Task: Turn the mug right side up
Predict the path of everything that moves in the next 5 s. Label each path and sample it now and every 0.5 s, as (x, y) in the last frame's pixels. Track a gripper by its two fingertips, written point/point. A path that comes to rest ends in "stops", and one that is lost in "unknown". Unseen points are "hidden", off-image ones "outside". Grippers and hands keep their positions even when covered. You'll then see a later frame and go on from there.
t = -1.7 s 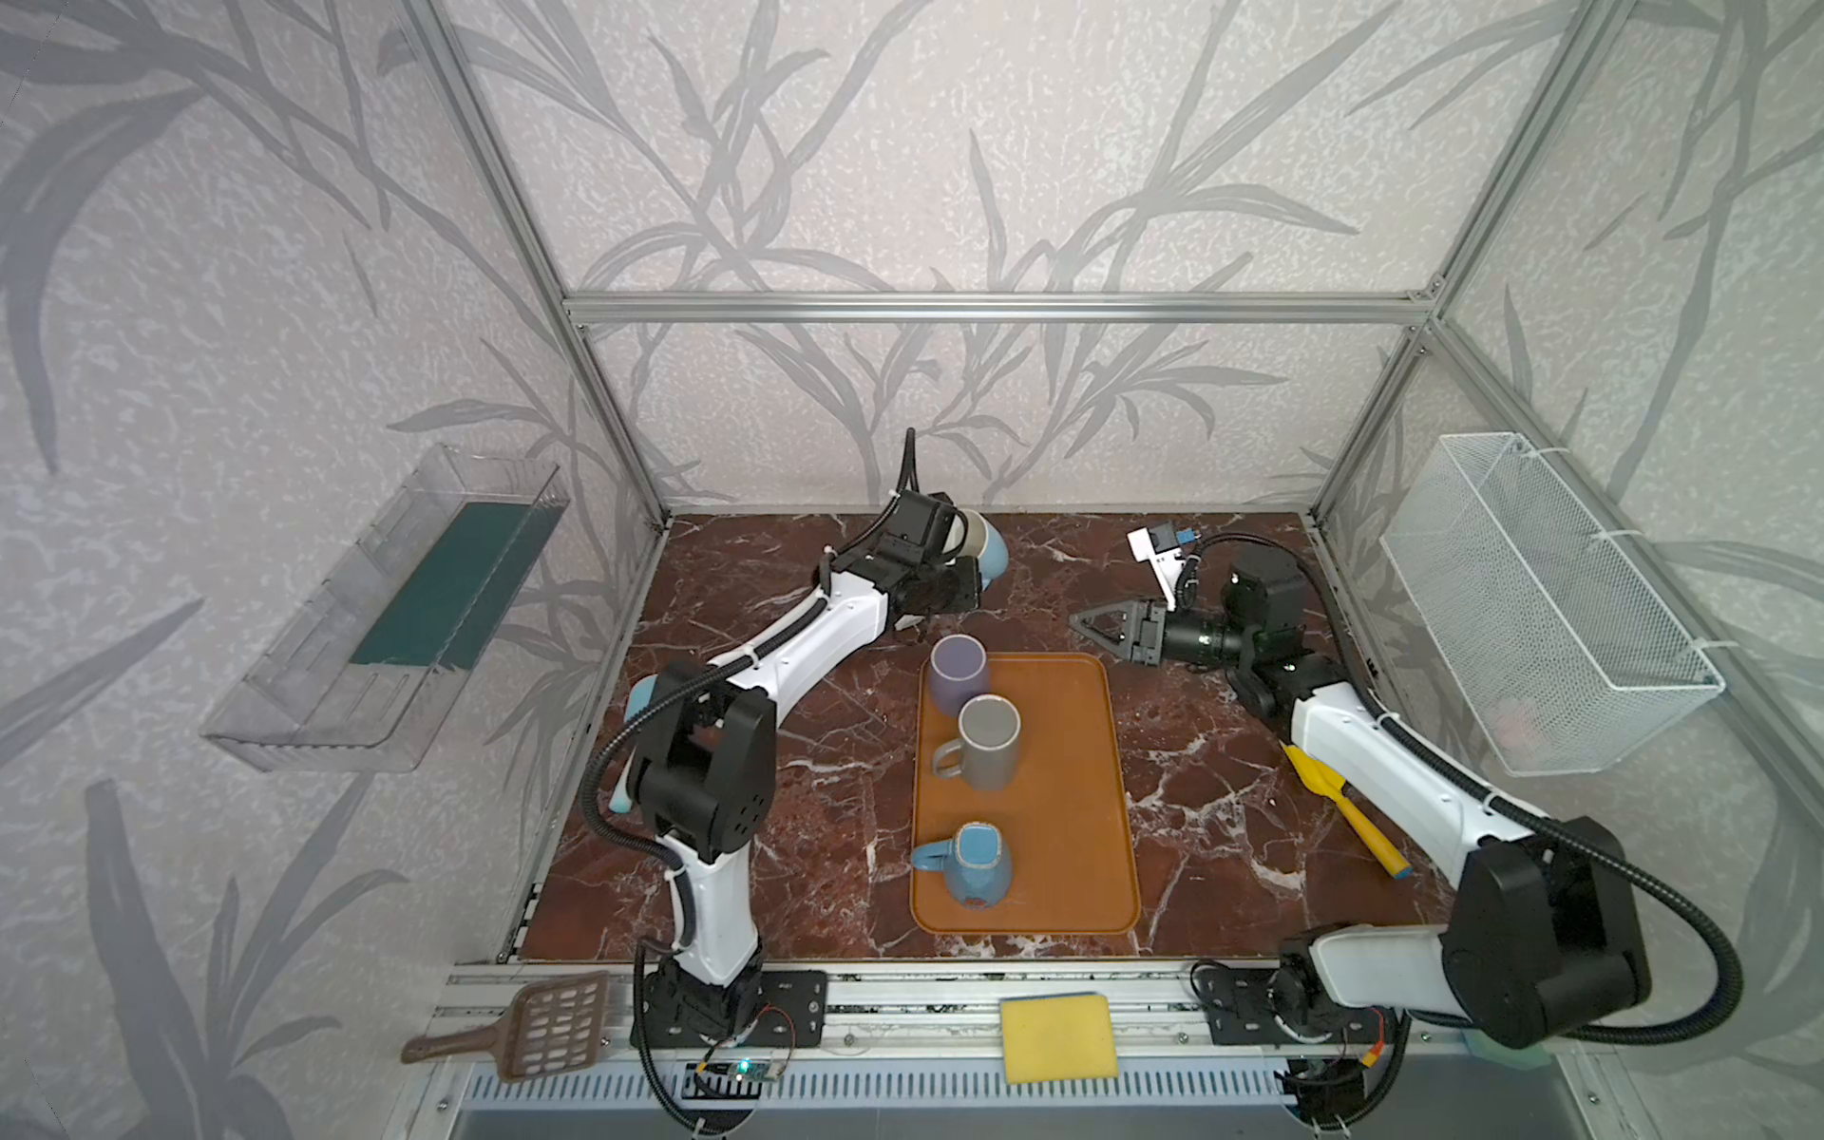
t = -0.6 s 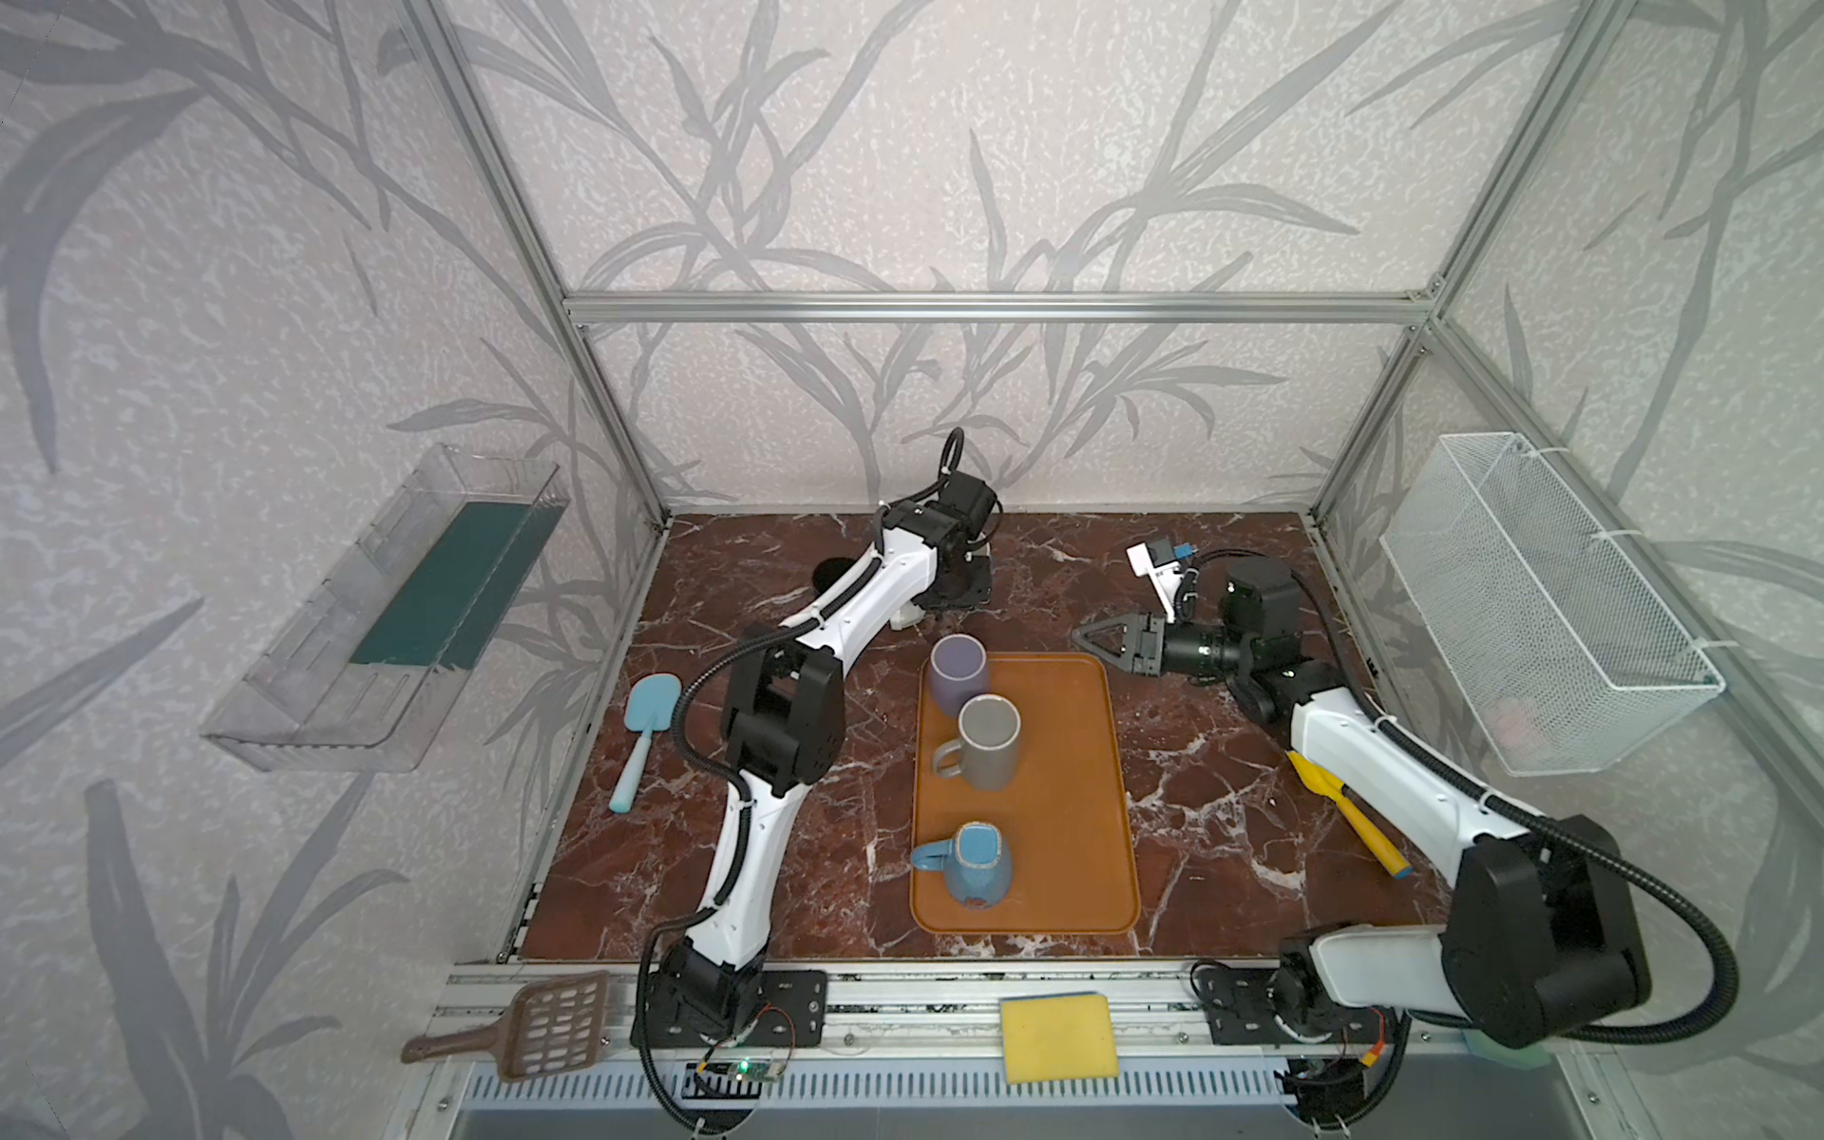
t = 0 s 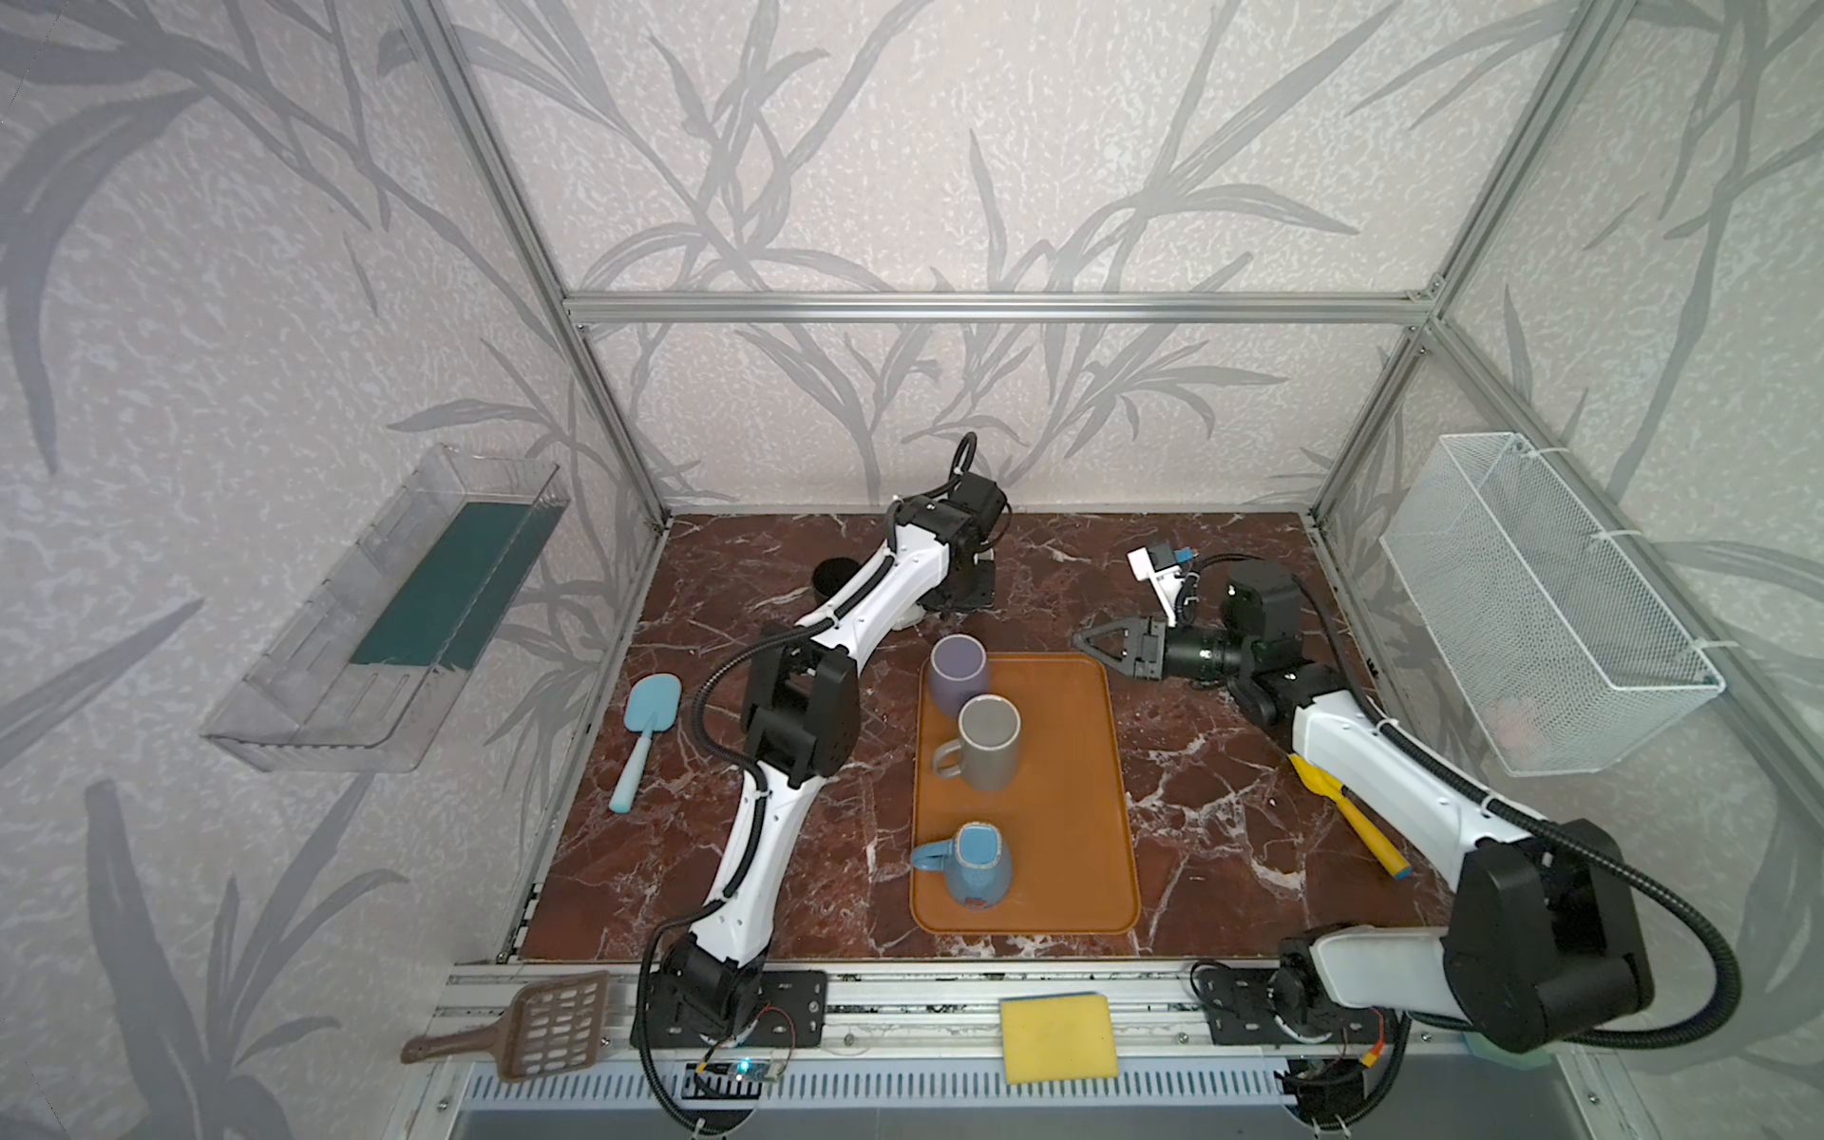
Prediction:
robot's left gripper: (959, 604)/(967, 605) (957, 609)/(964, 610) (957, 614)/(964, 615) (954, 617)/(965, 618) (953, 608)/(974, 610) (954, 602)/(978, 604) (945, 588)/(971, 590) (913, 617)/(940, 620) (906, 688)/(930, 691) (922, 722)/(946, 728) (924, 744)/(950, 759)
robot's right gripper: (1074, 638)/(1079, 638) (1077, 638)/(1082, 638) (1079, 637)/(1084, 637) (1080, 637)/(1085, 637) (1082, 638)/(1087, 638) (1083, 645)/(1089, 644) (1063, 682)/(1073, 678) (1026, 689)/(1039, 682) (1008, 716)/(1022, 706) stops

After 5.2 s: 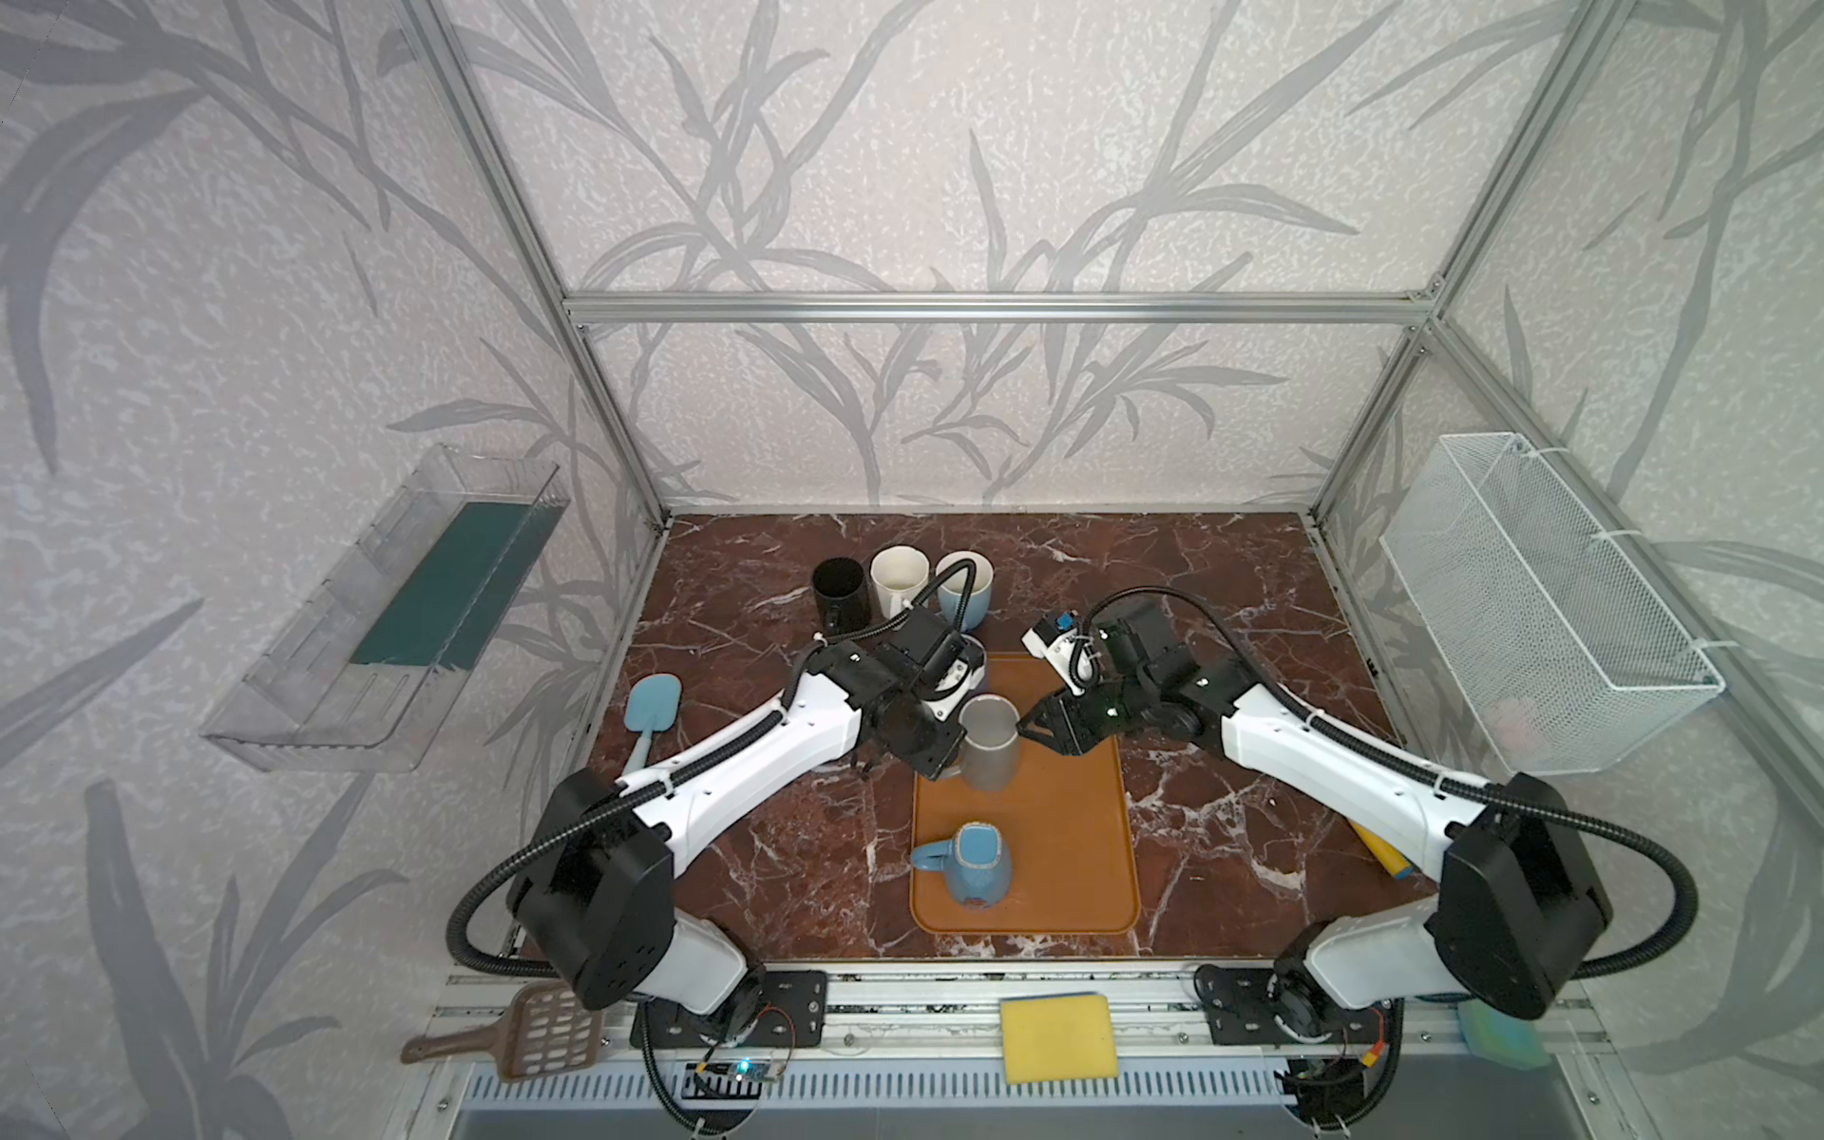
grey mug: (983, 741) (986, 741) (990, 741) (995, 739) (999, 738) (1002, 737) (1005, 736) (1006, 733) (1009, 715) (1017, 678) (1011, 624)
robot's left gripper: (928, 742)/(954, 761) (937, 747)/(962, 770) (946, 747)/(968, 770) (957, 744)/(975, 763) (970, 756)/(984, 772) (971, 754)/(983, 768) (975, 754)/(981, 760) (975, 752)/(981, 759) (983, 734)/(989, 740) (989, 702)/(996, 708) (994, 659)/(1001, 662)
robot's right gripper: (1019, 729)/(1034, 720) (1036, 727)/(1052, 718) (1047, 726)/(1063, 718) (1053, 725)/(1069, 717) (1056, 727)/(1072, 719) (1069, 725)/(1086, 718) (1072, 722)/(1089, 716) (1075, 719)/(1091, 714) (1078, 719)/(1093, 715) (1067, 713)/(1079, 710) (1060, 696)/(1069, 694)

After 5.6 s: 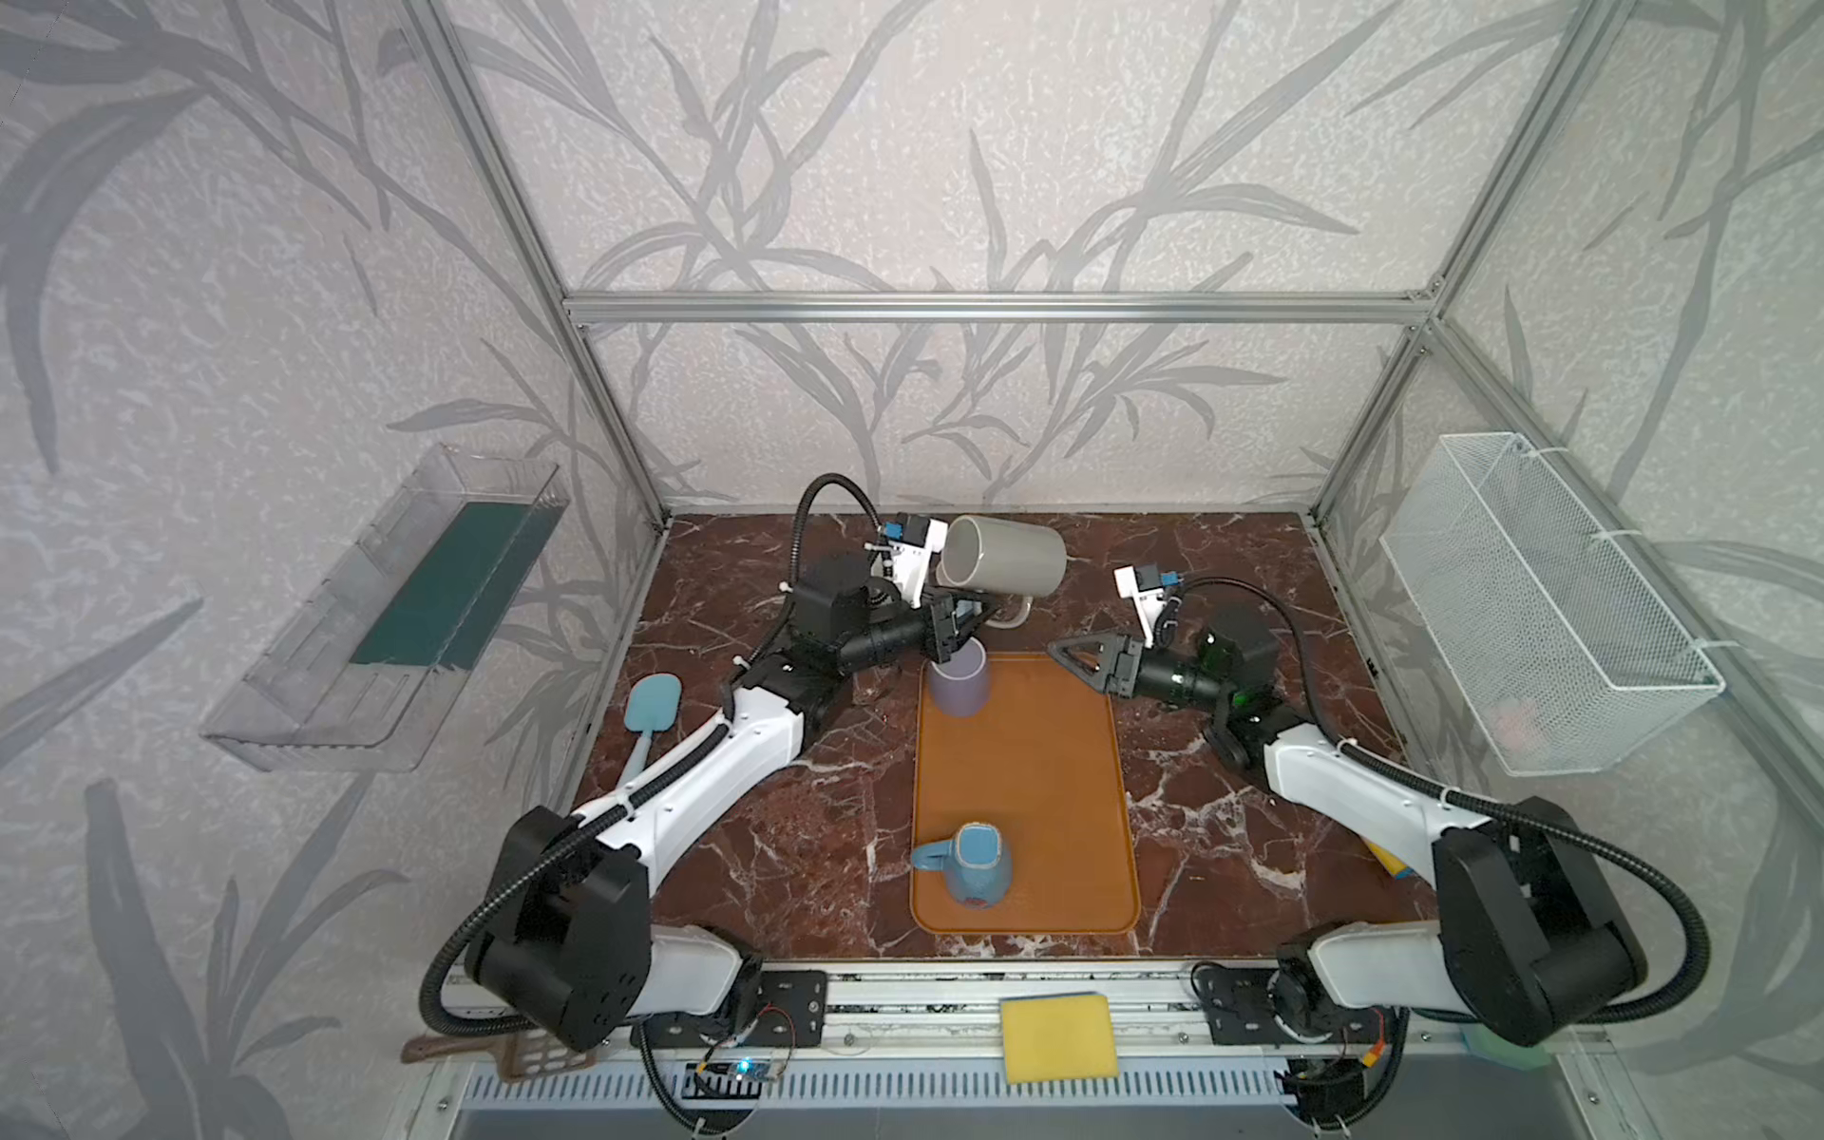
grey mug: (1003, 559) (1004, 543) (1006, 536) (1006, 527) (1008, 525) (1010, 523) (1012, 522) (1011, 530) (1015, 551) (1030, 574) (1046, 597)
robot's left gripper: (991, 598)/(997, 600) (996, 585)/(1000, 587) (998, 578)/(1001, 580) (1000, 570)/(1003, 572) (1000, 569)/(1003, 571) (1005, 571)/(1007, 573) (1008, 570)/(1010, 571) (1007, 577)/(1013, 580) (988, 601)/(1000, 604) (924, 611)/(946, 614) (905, 622)/(928, 624)
robot's right gripper: (1049, 645)/(1057, 646) (1042, 597)/(1044, 598) (1036, 570)/(1033, 570) (1030, 566)/(1028, 567) (1028, 564)/(1026, 564) (1023, 565)/(1018, 565) (1021, 563)/(1019, 562) (1022, 563)/(1020, 563) (1026, 586)/(1026, 587) (1037, 599)/(1039, 601) (1056, 630)/(1061, 632)

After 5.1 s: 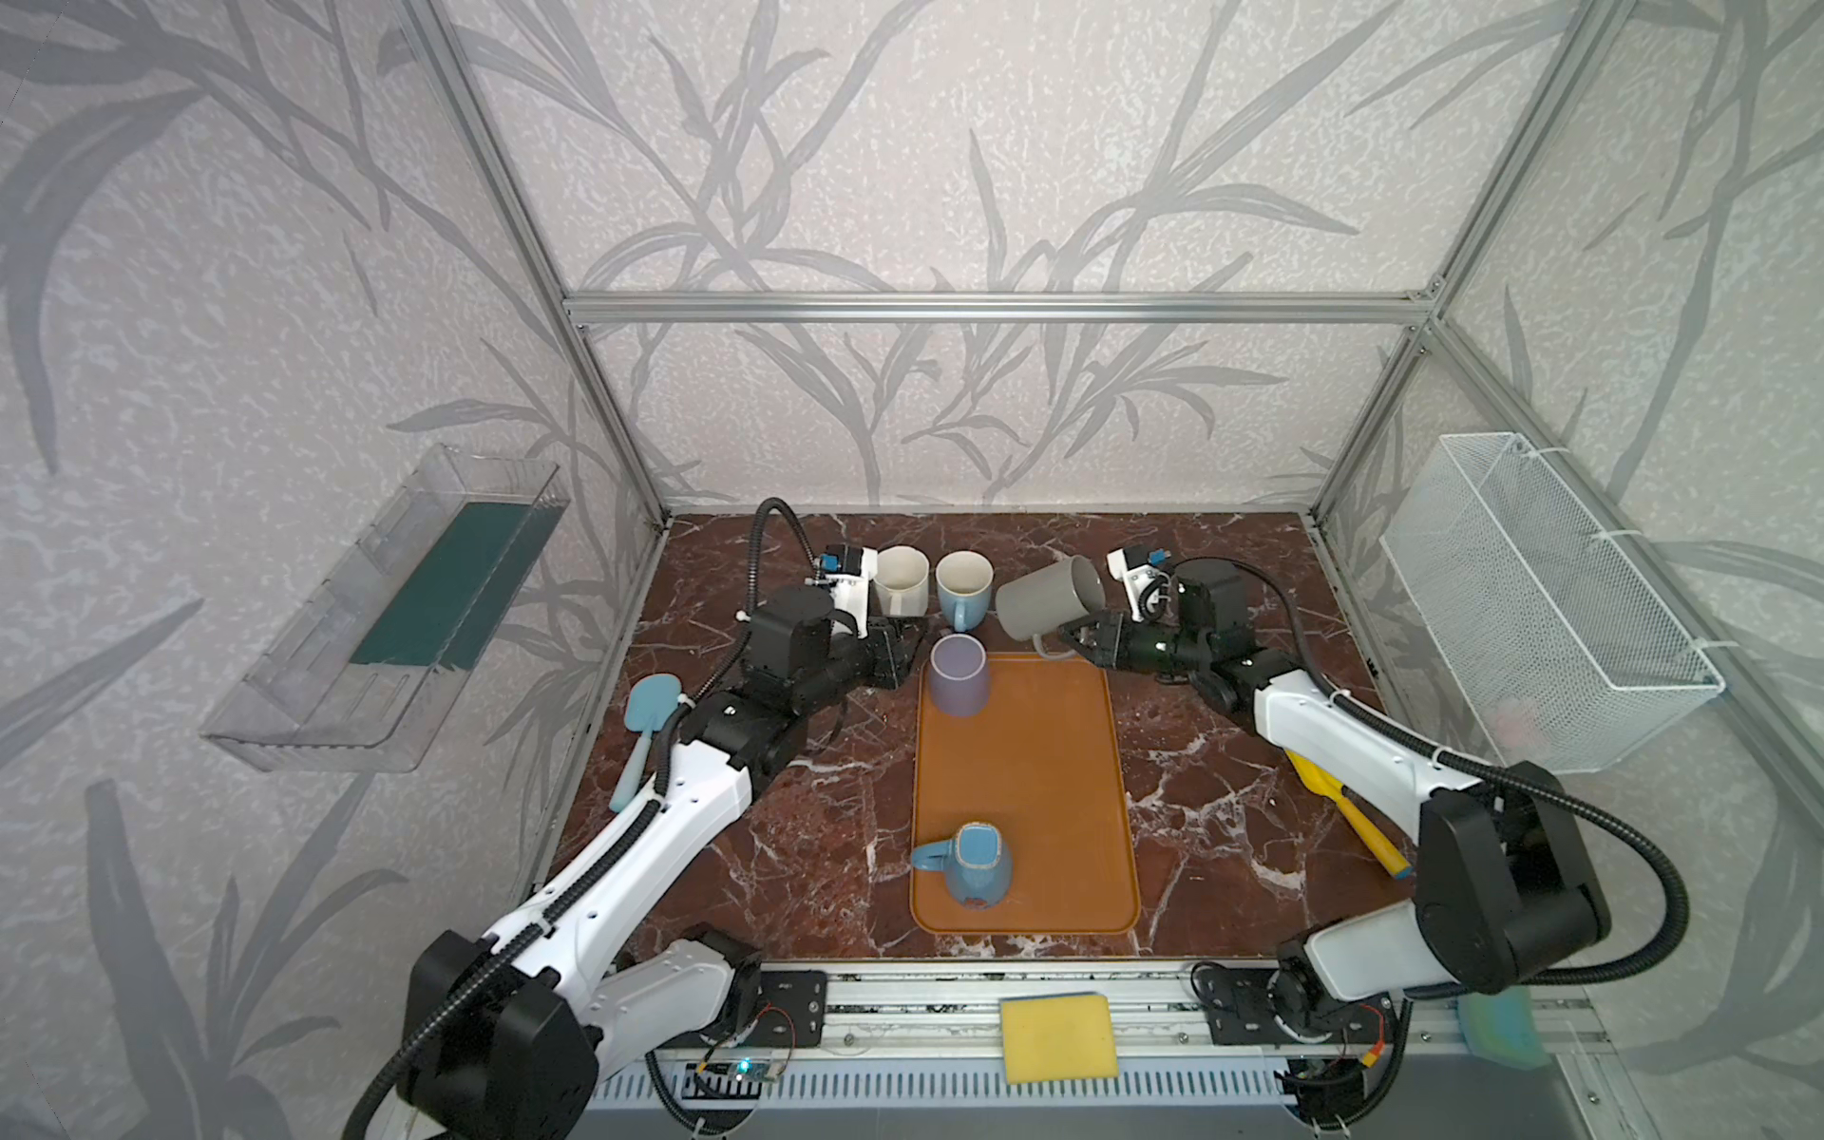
robot's left gripper: (904, 622)/(927, 623) (892, 631)/(914, 631) (889, 634)/(911, 634) (884, 633)/(906, 634) (879, 637)/(900, 638) (867, 641)/(888, 643) (860, 645)/(882, 647) (860, 645)/(881, 647) (864, 650)/(887, 652) (882, 663)/(908, 663) (906, 659)/(930, 658)
robot's right gripper: (1060, 630)/(1065, 631) (1079, 626)/(1088, 627) (1060, 629)/(1070, 628) (1049, 625)/(1059, 623) (1041, 607)/(1051, 605) (1032, 612)/(1041, 610) (1026, 611)/(1036, 609) (1019, 611)/(1043, 606) (1026, 613)/(1050, 609) (1026, 621)/(1050, 618) (979, 649)/(998, 645)

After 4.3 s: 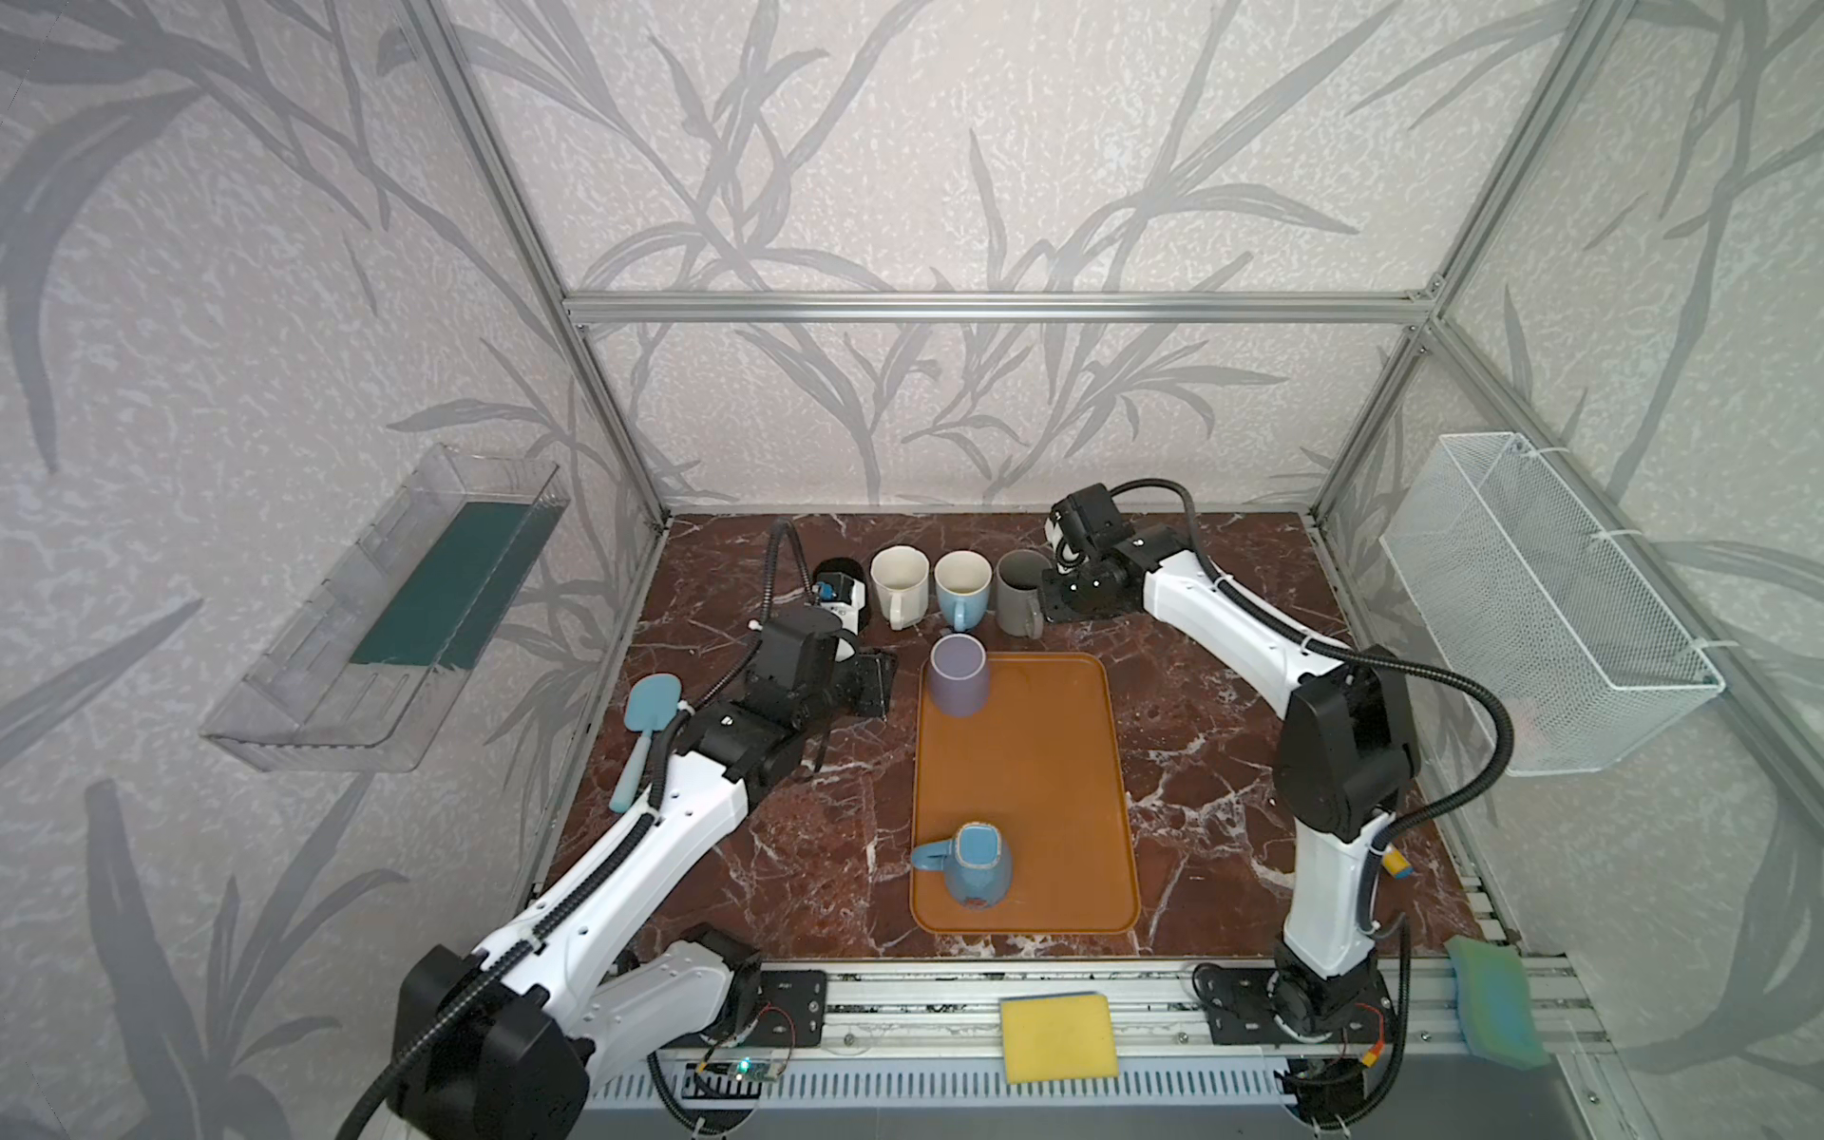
robot's left gripper: (872, 659)/(897, 660) (898, 667)/(923, 666) (918, 654)/(939, 653) (926, 662)/(946, 661) (936, 670)/(954, 670) (949, 678)/(967, 678) (963, 709)/(980, 710) (962, 707)/(978, 708) (922, 666)/(938, 666) (928, 640)/(943, 640) (941, 638)/(955, 638)
robot's right gripper: (1039, 607)/(1063, 604) (993, 652)/(1014, 648) (971, 658)/(990, 655) (968, 661)/(985, 657) (972, 666)/(989, 662) (982, 664)/(999, 660) (978, 667)/(994, 662) (971, 672)/(986, 668) (975, 671)/(996, 665) (989, 694)/(1010, 687) (990, 714)/(1010, 707)

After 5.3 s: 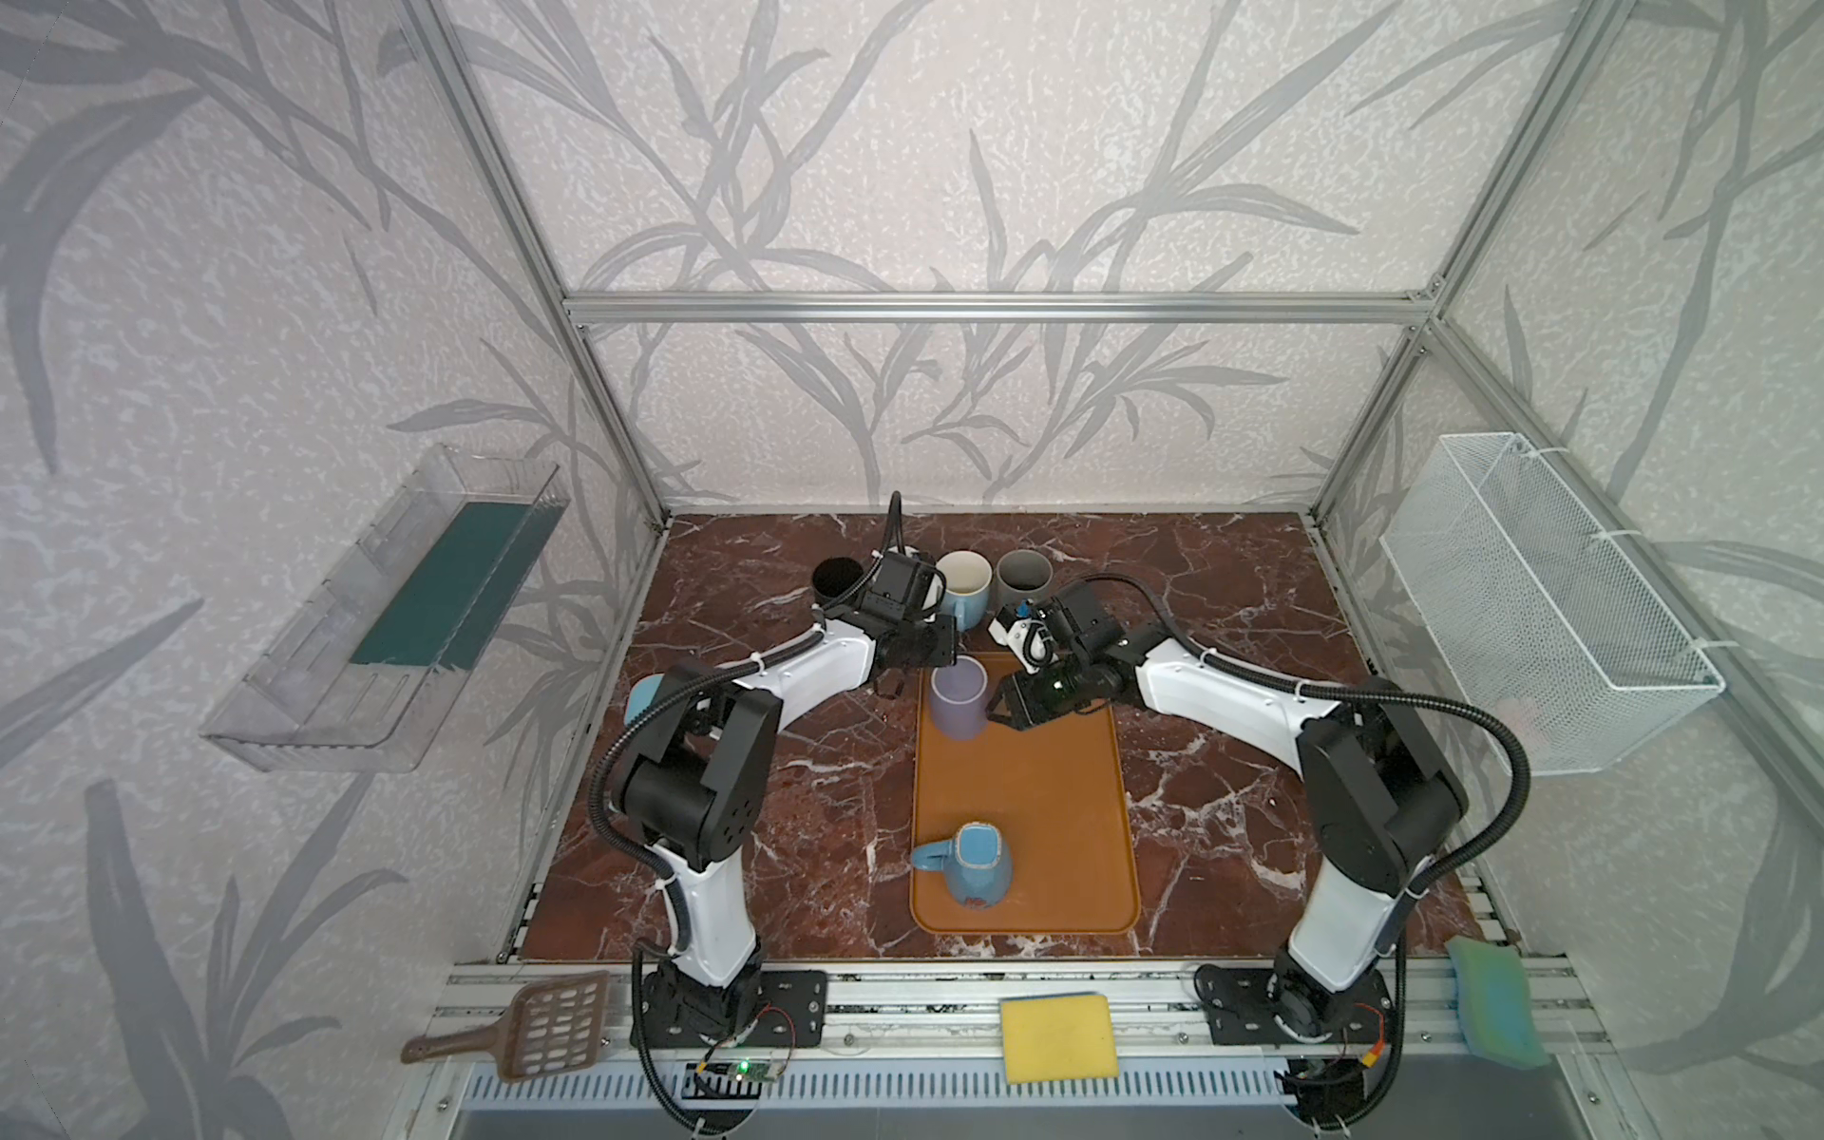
purple mug: (958, 695) (955, 720) (952, 745) (952, 747) (952, 747) (956, 749) (962, 752) (968, 755) (970, 755) stops
robot's left gripper: (942, 645)/(955, 644) (943, 667)/(957, 667) (950, 688)/(964, 688) (942, 664)/(956, 666) (919, 696)/(932, 700) (941, 700)/(951, 703) (977, 707)/(983, 709) (995, 703)/(999, 705) (939, 705)/(944, 707) (930, 760)/(935, 762) (947, 761)/(951, 762)
robot's right gripper: (986, 715)/(1006, 709) (984, 713)/(1004, 707) (980, 705)/(1000, 698) (988, 699)/(1008, 693) (994, 693)/(1014, 687) (1006, 688)/(1025, 682) (1015, 691)/(1035, 685) (1019, 703)/(1037, 694) (1010, 714)/(1029, 697) stops

